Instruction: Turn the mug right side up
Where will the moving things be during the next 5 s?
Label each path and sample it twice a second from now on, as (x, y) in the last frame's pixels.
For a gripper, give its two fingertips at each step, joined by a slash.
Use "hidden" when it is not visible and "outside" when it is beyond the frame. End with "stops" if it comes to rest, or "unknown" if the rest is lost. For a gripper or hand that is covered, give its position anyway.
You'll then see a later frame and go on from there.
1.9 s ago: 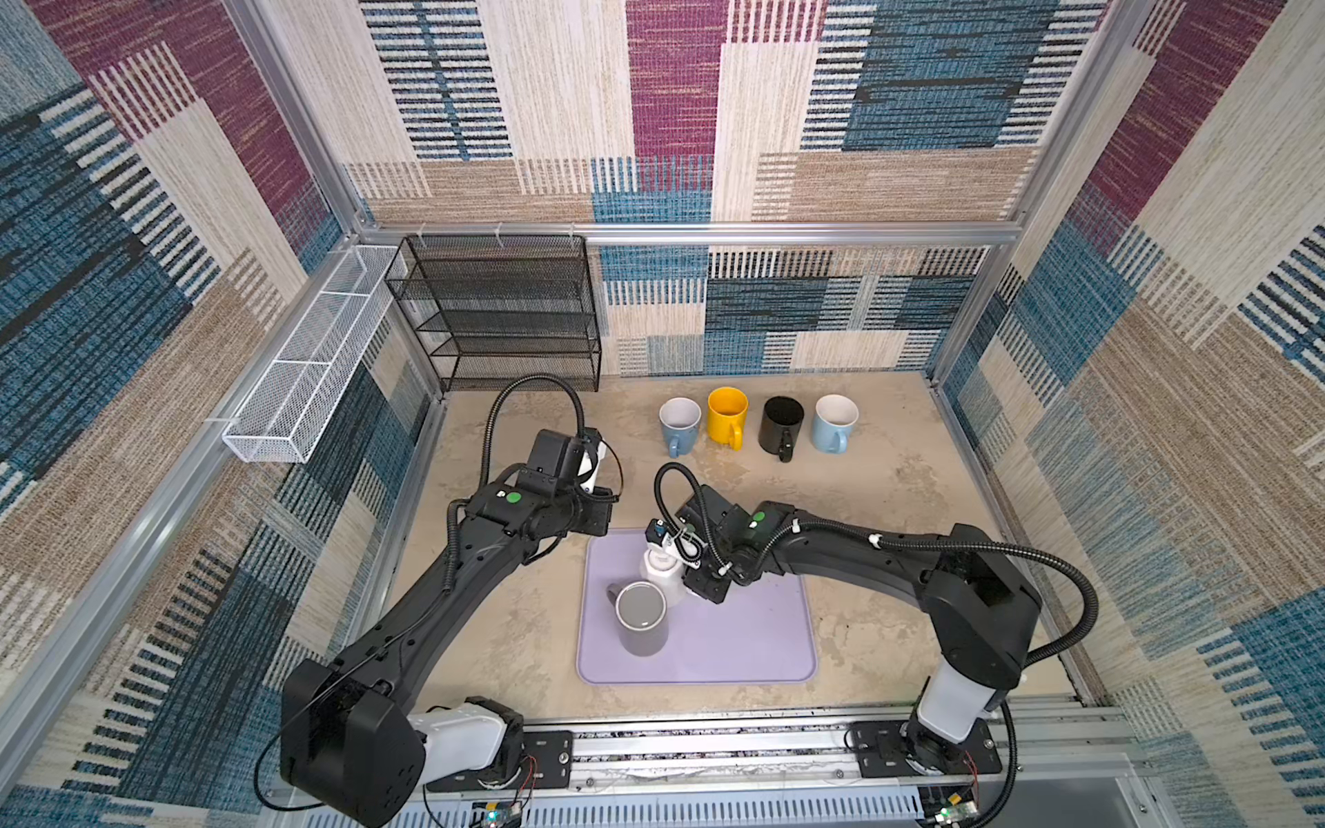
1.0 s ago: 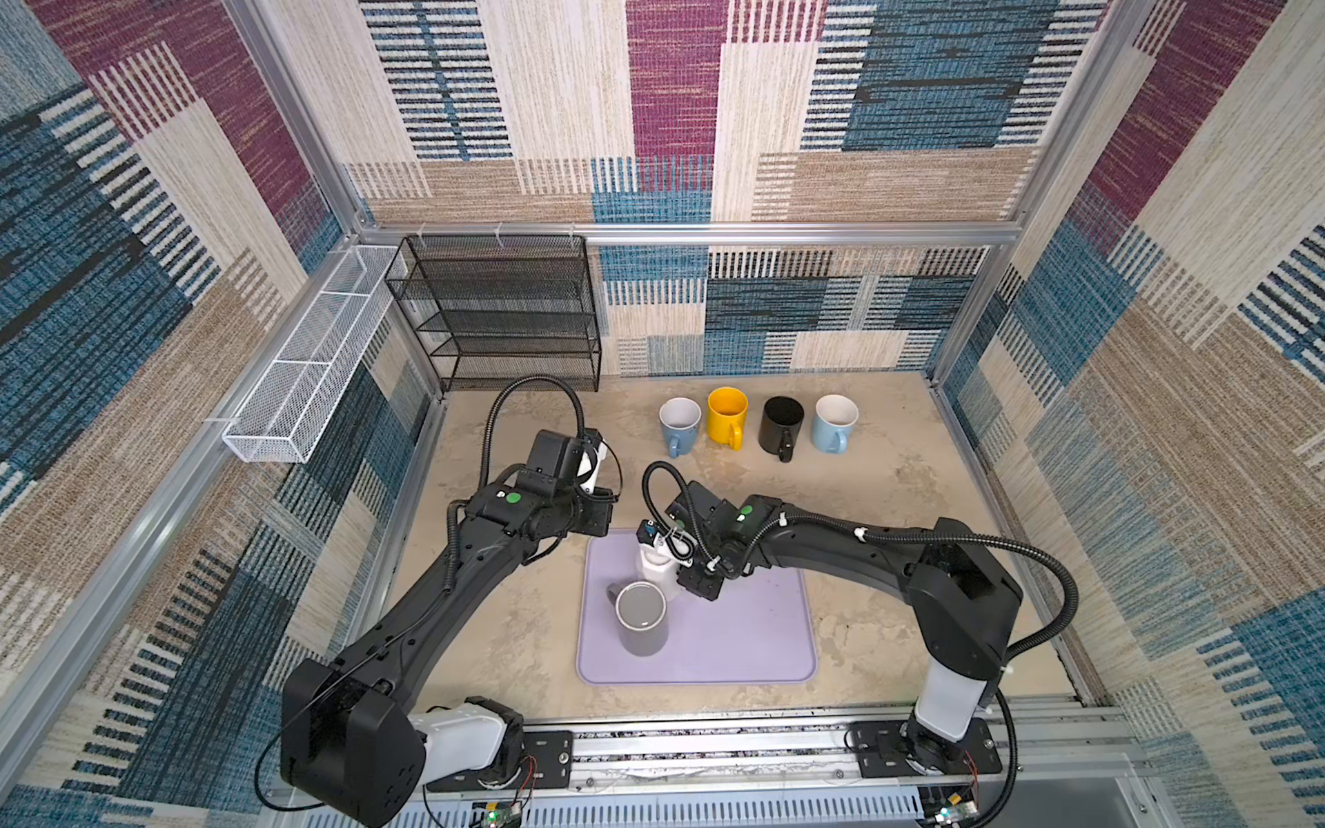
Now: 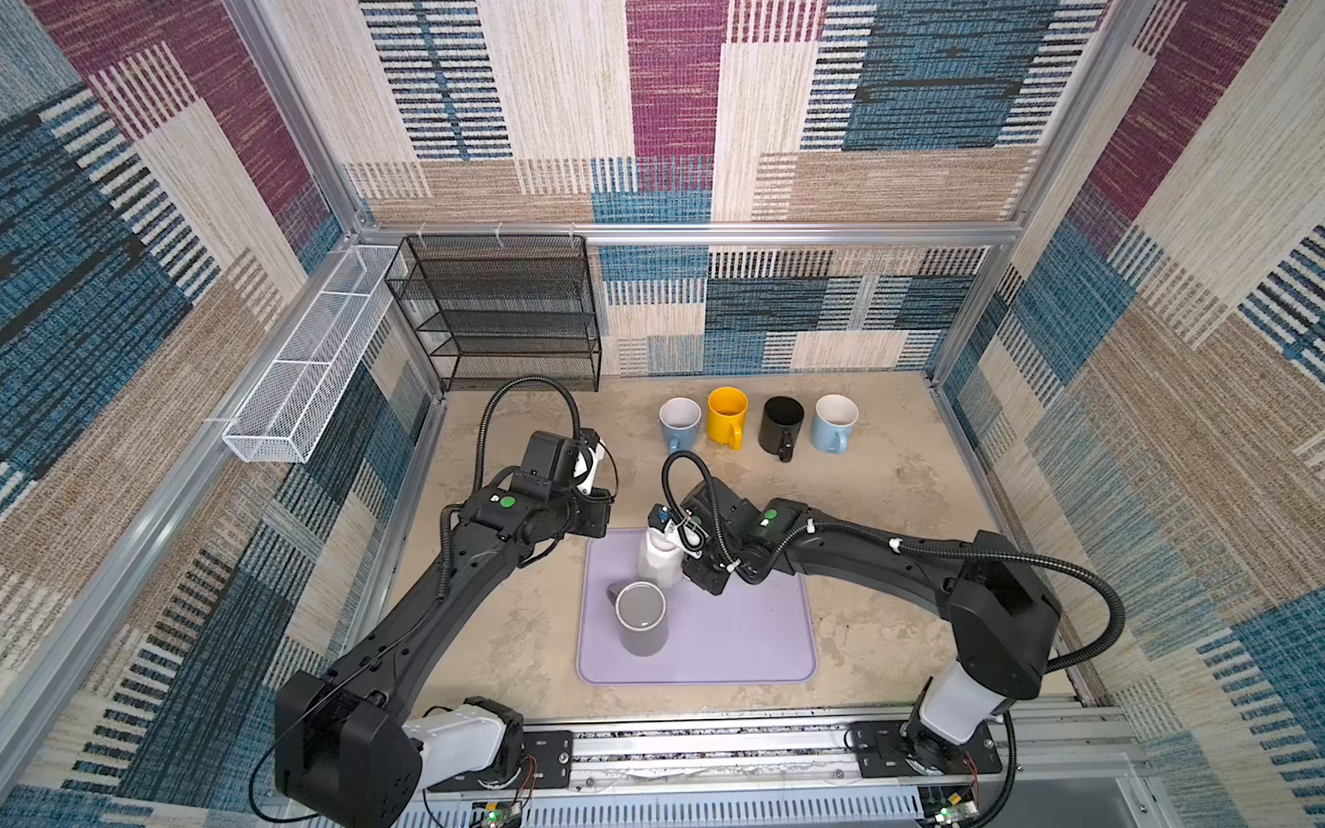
white mug: (660, 555) (668, 516) (674, 478) (671, 449) (664, 434) (660, 430) (656, 429) (655, 426) (657, 420) stops
robot's left gripper: (600, 507)/(608, 508) (600, 505)/(610, 506) (602, 501)/(615, 502) (609, 492)/(623, 493) (617, 485)/(630, 487) (628, 475)/(637, 479) (636, 471)/(643, 477) (641, 466)/(646, 472) (644, 450)/(647, 456) stops
robot's right gripper: (686, 569)/(691, 561) (693, 534)/(698, 527) (694, 501)/(700, 496) (686, 475)/(690, 470) (675, 461)/(678, 455) (666, 461)/(668, 455) stops

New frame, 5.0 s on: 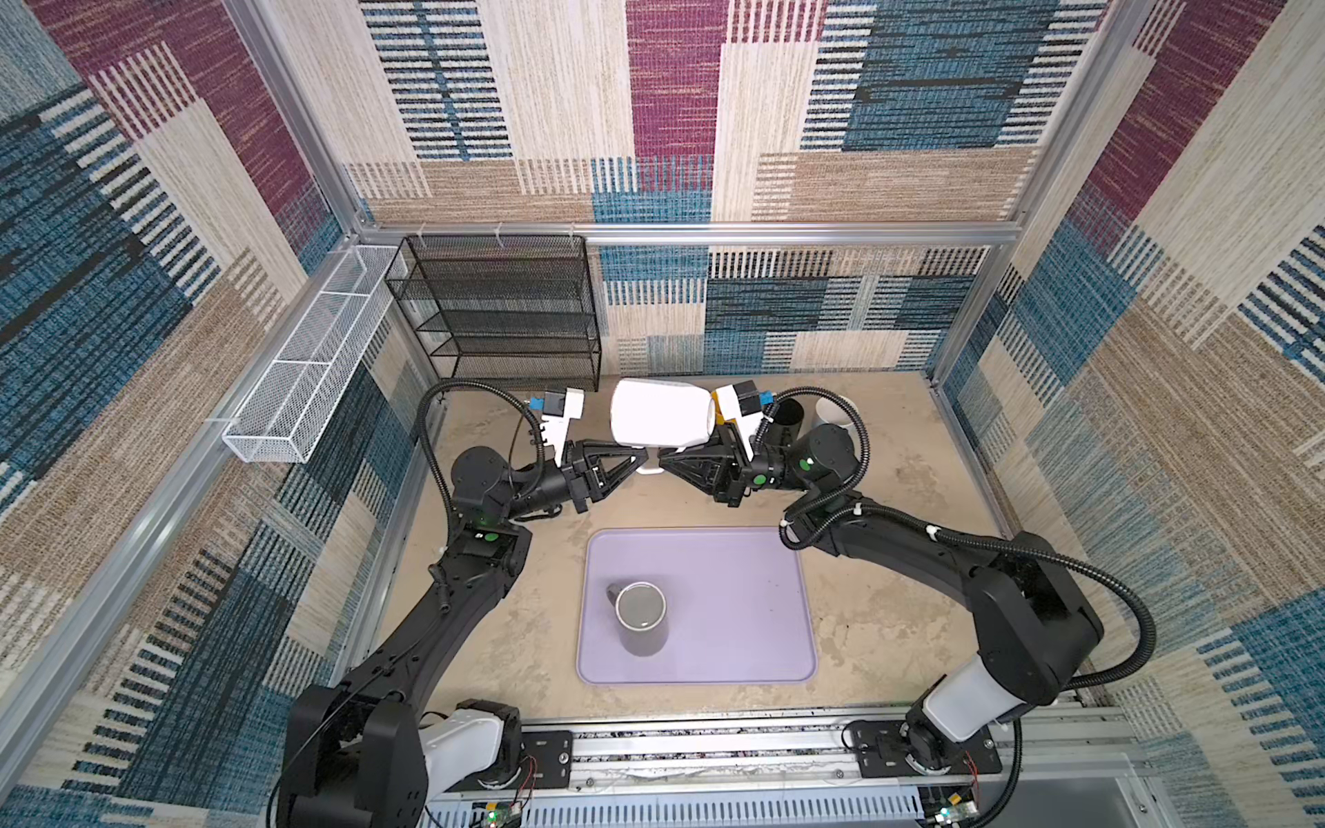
white mug: (662, 414) (662, 412) (662, 412) (656, 425) (648, 470) (647, 510) (646, 551) (646, 567) stops
robot's left gripper: (644, 449)/(645, 453) (641, 448)/(643, 451) (637, 447)/(639, 449) (629, 450)/(633, 451) (617, 462)/(622, 462) (624, 482)/(625, 482) (618, 468)/(619, 468) (610, 477)/(610, 477) (604, 498)/(620, 497) (611, 535)/(624, 534) (616, 553)/(626, 552)
robot's right gripper: (660, 462)/(659, 455) (659, 462)/(658, 452) (662, 463)/(662, 447) (674, 463)/(676, 448) (711, 457)/(714, 442) (712, 464)/(717, 452) (701, 480)/(708, 472) (688, 532)/(697, 522) (686, 575)/(697, 566) (679, 596)/(692, 590) (672, 590)/(689, 590)

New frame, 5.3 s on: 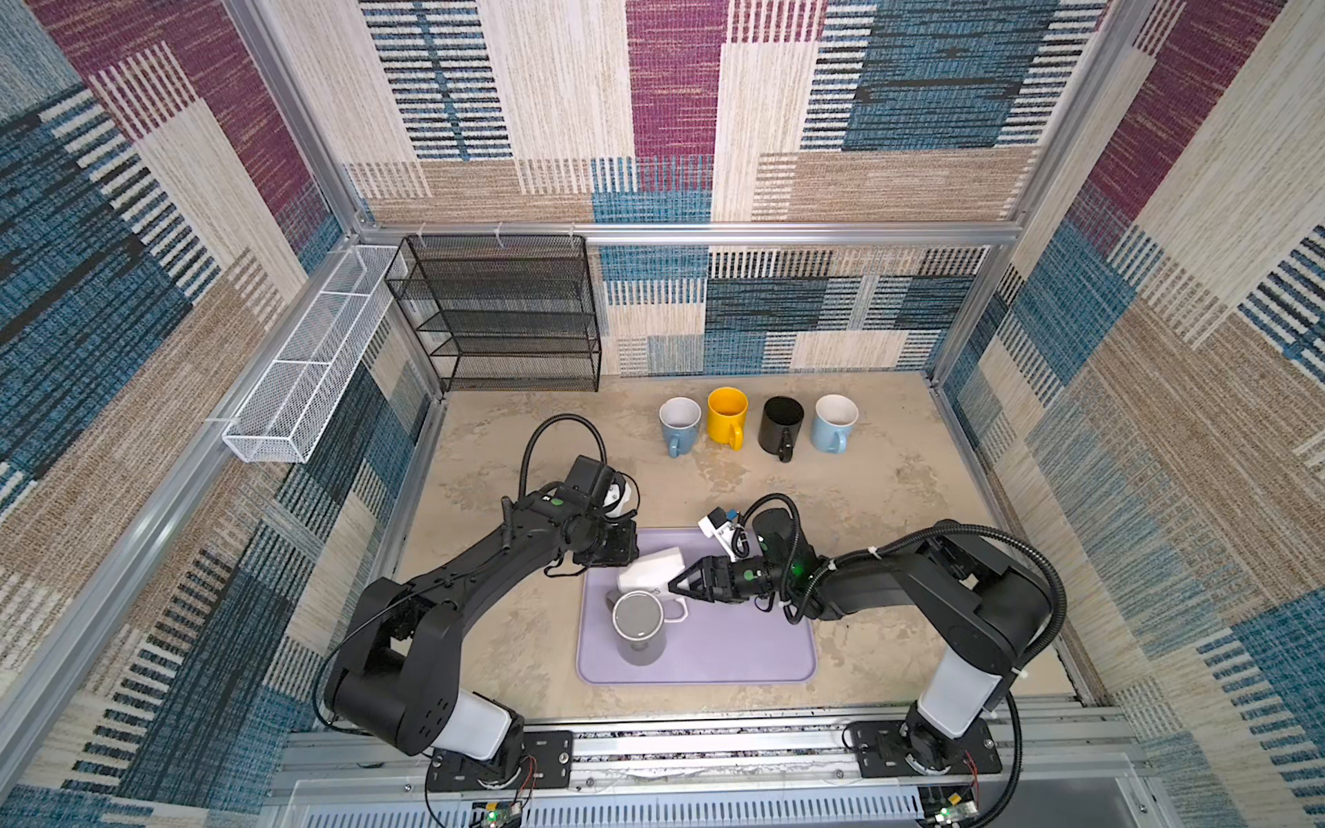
robot's left gripper: (631, 556)/(639, 555) (651, 561)/(657, 561) (629, 536)/(640, 536) (605, 565)/(610, 565) (621, 570)/(623, 570) (635, 567)/(636, 567) (650, 550)/(651, 550) stops
robot's right gripper: (670, 588)/(689, 591) (669, 581)/(691, 587) (683, 583)/(707, 591) (679, 608)/(702, 619) (664, 591)/(685, 607) (663, 567)/(683, 586) (673, 564)/(696, 573) (685, 582)/(702, 581) stops

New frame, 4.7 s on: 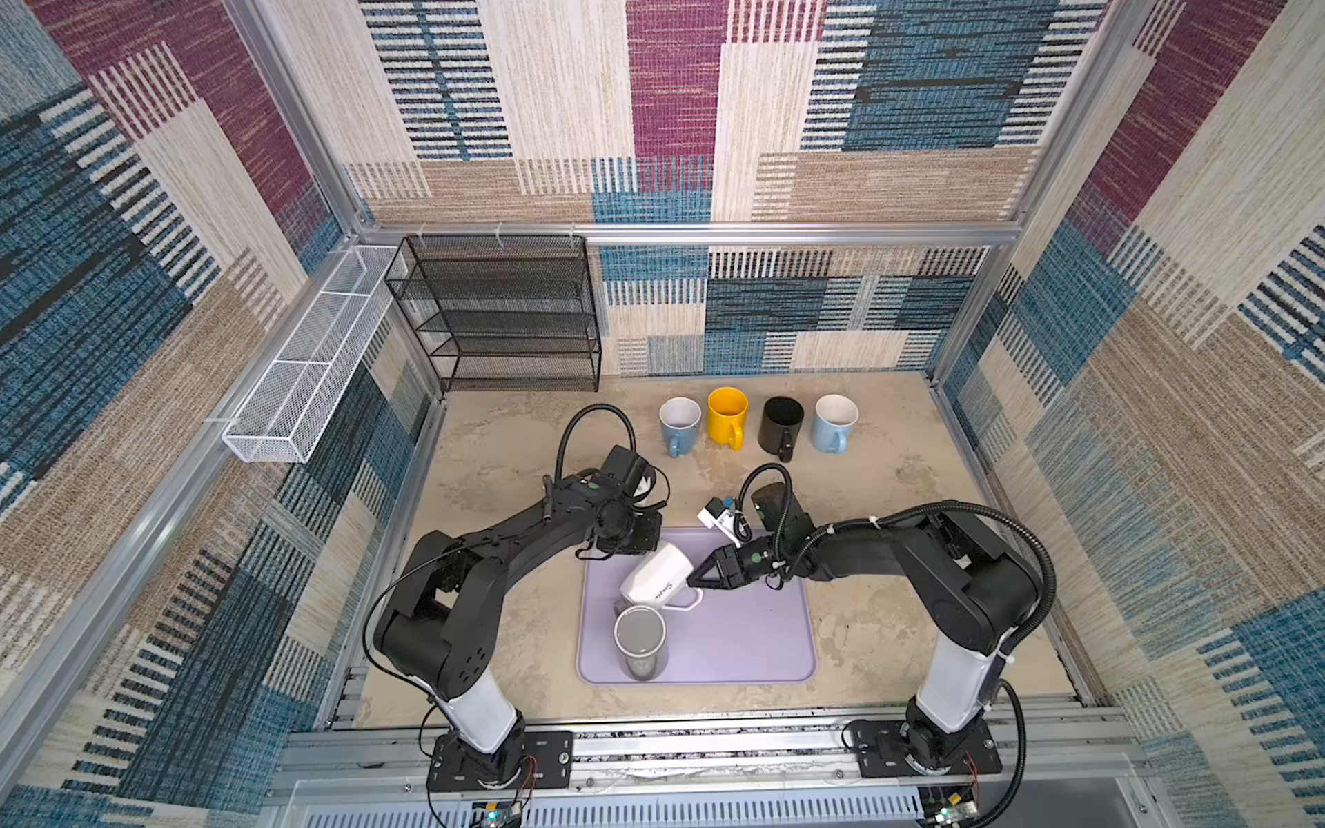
white mug: (658, 578) (660, 578) (661, 578) (662, 578) (664, 567) (666, 556) (668, 527) (669, 494) (671, 462) (648, 436) (634, 424)
robot's left gripper: (652, 546)/(653, 546) (631, 533)/(637, 533) (602, 583)/(603, 583) (622, 596)/(623, 596) (628, 596)/(629, 596) (628, 582)/(629, 582) (615, 539)/(616, 539) (609, 536)/(610, 536) stops
robot's right gripper: (688, 582)/(695, 581) (689, 591)/(699, 589) (687, 592)/(698, 588) (681, 597)/(691, 593) (686, 595)/(689, 595) (684, 577)/(687, 577) (685, 539)/(690, 537) (687, 514)/(693, 513) (679, 485)/(685, 484) (652, 457)/(659, 456) (637, 441)/(645, 441)

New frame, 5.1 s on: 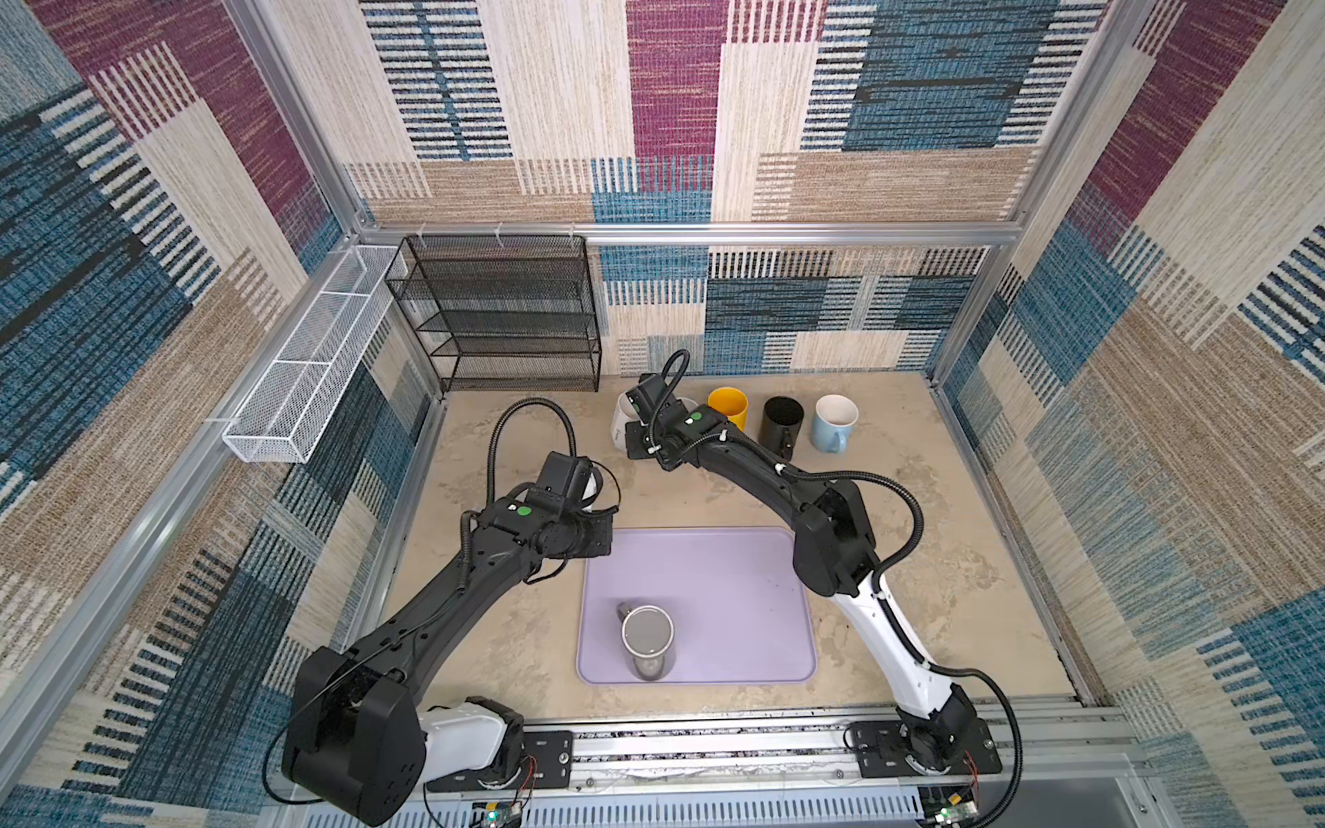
robot's left gripper: (601, 537)/(602, 537) (601, 538)/(602, 538) (600, 539)/(601, 539) (599, 540)/(600, 540) (598, 539)/(599, 539) (595, 536)/(596, 536) (578, 531)/(579, 531) (571, 531)/(573, 530) (555, 534)/(556, 534) stops
robot's right gripper: (636, 439)/(643, 439) (643, 448)/(650, 447) (642, 446)/(649, 445) (635, 447)/(650, 445) (631, 443)/(649, 442) (633, 436)/(654, 433) (635, 463)/(659, 452) (611, 524)/(631, 507) (599, 573)/(626, 549) (606, 610)/(630, 587) (616, 625)/(633, 609)

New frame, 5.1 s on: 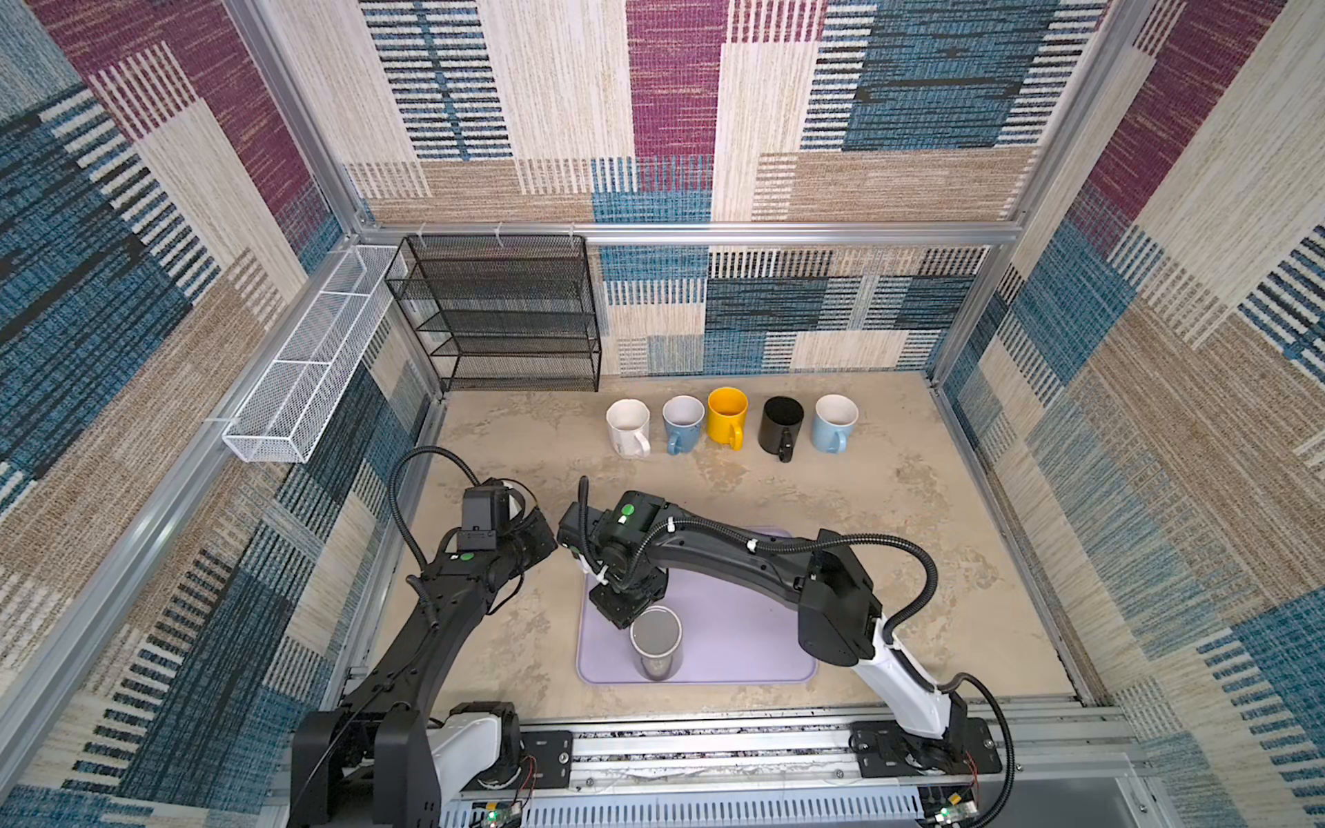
grey mug: (656, 642) (675, 644) (690, 631) (706, 618) (712, 613) (718, 613) (713, 599) (701, 582) stops
robot's left gripper: (548, 536)/(549, 535) (549, 535)/(550, 534) (548, 533)/(550, 532) (548, 533)/(550, 532) (547, 533)/(548, 532) (547, 534)/(548, 534) (547, 534)/(548, 533) (547, 532)/(548, 531) (549, 525)/(550, 524) (589, 529)/(595, 527) (631, 536)/(638, 535)
robot's right gripper: (619, 626)/(635, 612) (640, 623)/(646, 616) (663, 589)/(668, 582) (667, 595)/(671, 587) (665, 605)/(670, 590) (680, 609)/(683, 598) (679, 602)/(681, 594) (657, 556)/(661, 549) (657, 558)/(660, 551) (668, 560)/(672, 552) (682, 554)/(685, 547)

